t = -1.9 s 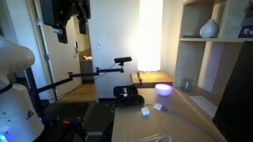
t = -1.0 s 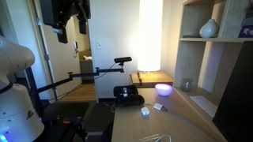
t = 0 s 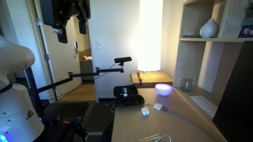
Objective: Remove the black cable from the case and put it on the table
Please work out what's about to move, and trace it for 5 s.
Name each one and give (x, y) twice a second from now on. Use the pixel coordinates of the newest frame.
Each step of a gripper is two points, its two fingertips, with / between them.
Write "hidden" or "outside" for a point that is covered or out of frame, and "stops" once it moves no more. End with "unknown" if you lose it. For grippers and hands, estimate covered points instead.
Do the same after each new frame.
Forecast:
gripper: (65, 43)/(83, 34) (65, 43)/(83, 34) (65, 43)/(83, 34) (65, 43)/(83, 34) (65, 43)/(83, 34) (65, 43)/(83, 34) (65, 43)/(83, 34) (65, 43)/(83, 34) (65, 43)/(83, 34) (65, 43)/(83, 34) (73, 49)/(86, 41)

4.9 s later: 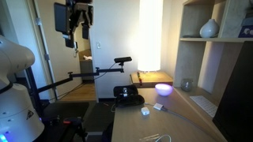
gripper: (71, 47)/(85, 39) (83, 57)/(91, 49) (91, 64)/(92, 55) (99, 63)/(94, 55) (108, 58)/(99, 52) (116, 51)/(105, 47) (119, 58)/(109, 52) (119, 60)/(110, 54) (119, 60)/(110, 54) (120, 61)/(110, 55) (122, 75)/(113, 67)

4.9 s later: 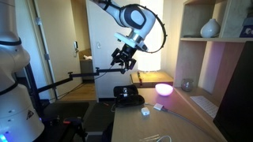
gripper: (122, 73)/(112, 65) (125, 84)/(114, 76) (129, 87)/(118, 81) (130, 93)/(119, 86) (129, 94)/(119, 86) (126, 93)/(117, 86) (131, 93)/(121, 88) (130, 96)/(120, 91) (128, 100)/(119, 95) (130, 99)/(121, 94) (130, 99)/(121, 94)

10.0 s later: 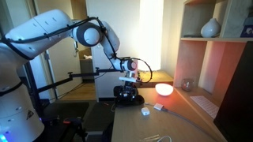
short black cable: (129, 100) (128, 100) (128, 101) (127, 101) (127, 101) (127, 101) (127, 101) (127, 101) (127, 100) (131, 97) (137, 92)
gripper: (132, 101)/(122, 98) (130, 101)/(122, 100) (127, 101)/(126, 101) (127, 102)/(125, 101) (131, 101)/(123, 99) (131, 100)/(122, 98) (131, 100)/(121, 98) (130, 100)/(122, 99) (127, 101)/(125, 100) (128, 99)/(127, 99) (138, 91)/(137, 90)

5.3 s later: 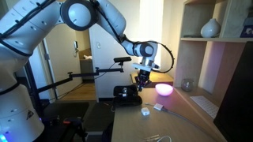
short black cable: (141, 91) (142, 98) (143, 103) (142, 108) (141, 115) (141, 124) stops
gripper: (140, 91)/(140, 91) (142, 99)/(141, 99) (143, 105)/(142, 104) (142, 110)/(142, 109) (142, 114)/(141, 114) (141, 117)/(139, 113) (144, 117)/(137, 108) (145, 116)/(136, 106) stops

